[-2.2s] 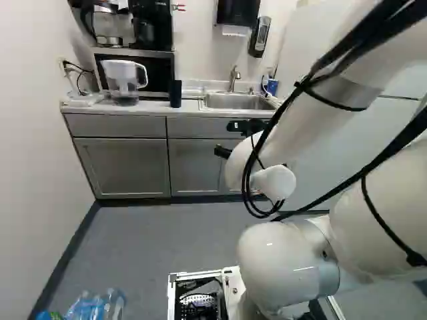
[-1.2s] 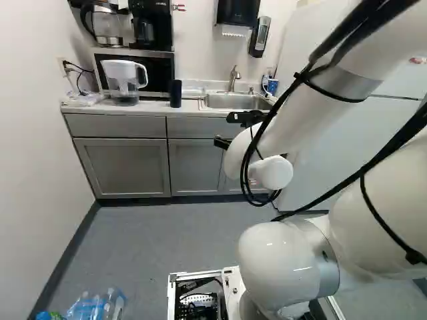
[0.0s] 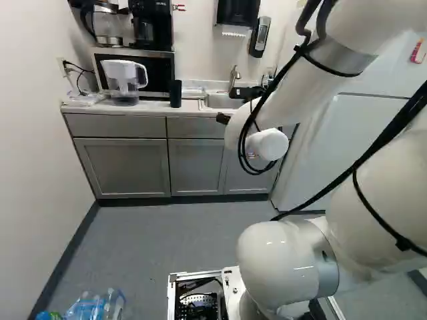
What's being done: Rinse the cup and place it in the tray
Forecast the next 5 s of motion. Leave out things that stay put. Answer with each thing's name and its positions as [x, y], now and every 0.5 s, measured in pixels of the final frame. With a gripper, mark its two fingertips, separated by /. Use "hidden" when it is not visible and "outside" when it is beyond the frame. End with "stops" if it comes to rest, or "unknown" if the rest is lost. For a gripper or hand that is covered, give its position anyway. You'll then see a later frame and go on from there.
robot gripper: [220, 115]/[258, 116] [222, 107]/[260, 108] [223, 101]/[261, 102] [224, 96]/[262, 97] [225, 91]/[263, 92] [226, 86]/[264, 86] [226, 80]/[264, 81] [227, 74]/[265, 75] [227, 69]/[265, 69] [228, 64]/[266, 65] [228, 64]/[266, 65]

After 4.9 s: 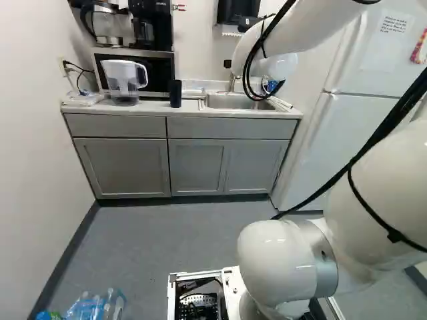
dark blue cup: [175, 93] [171, 94] [164, 96] [156, 98] [159, 99] [167, 100] [175, 101] [176, 103] [174, 105] [173, 108] [173, 111]

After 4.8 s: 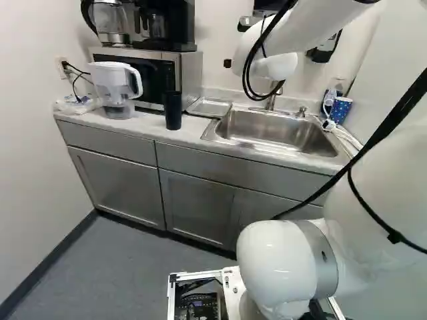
robot gripper: [228, 64]/[266, 65] [228, 64]/[266, 65] [228, 64]/[266, 65] [230, 65]/[267, 65] [233, 69]/[268, 70] [237, 73]/[272, 74] [242, 75]/[275, 75] [247, 75]/[279, 75] [250, 75]/[282, 75] stops

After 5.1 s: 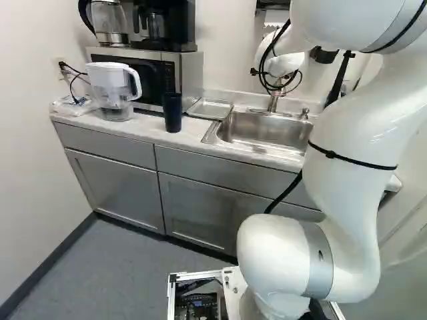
robot gripper: [253, 72]/[284, 73] [253, 70]/[284, 70] [251, 70]/[282, 71] [245, 70]/[278, 71] [239, 71]/[273, 72] [235, 76]/[270, 77] [233, 87]/[268, 88] [232, 97]/[268, 100] [234, 110]/[268, 113] [242, 117]/[276, 121] [250, 118]/[284, 122]

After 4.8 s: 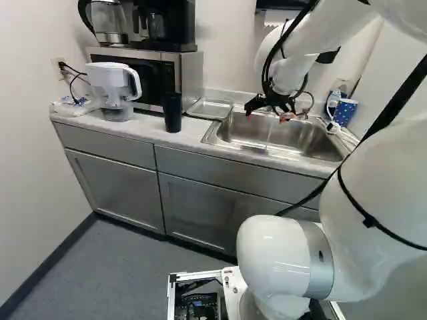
robot gripper: [248, 118]/[281, 121] [255, 118]/[289, 122] [255, 119]/[289, 123] [246, 119]/[280, 123] [236, 119]/[270, 123] [225, 120]/[258, 121] [214, 120]/[247, 121] [203, 121]/[235, 120] [191, 122]/[223, 119] [180, 123]/[212, 118] [170, 123]/[201, 117]

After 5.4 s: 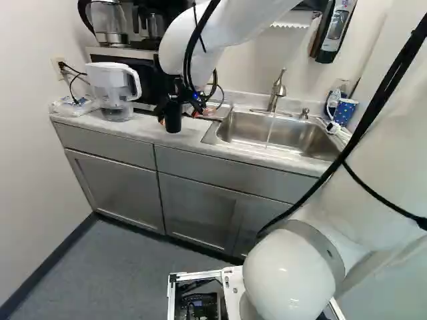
robot gripper: [162, 123]/[193, 117] [160, 121]/[192, 115] [157, 118]/[189, 113] [154, 115]/[187, 111] [153, 115]/[186, 111] [152, 115]/[186, 111] [151, 115]/[185, 111] [150, 115]/[185, 112] [153, 115]/[184, 112] [157, 114]/[182, 112] [161, 113]/[179, 111]

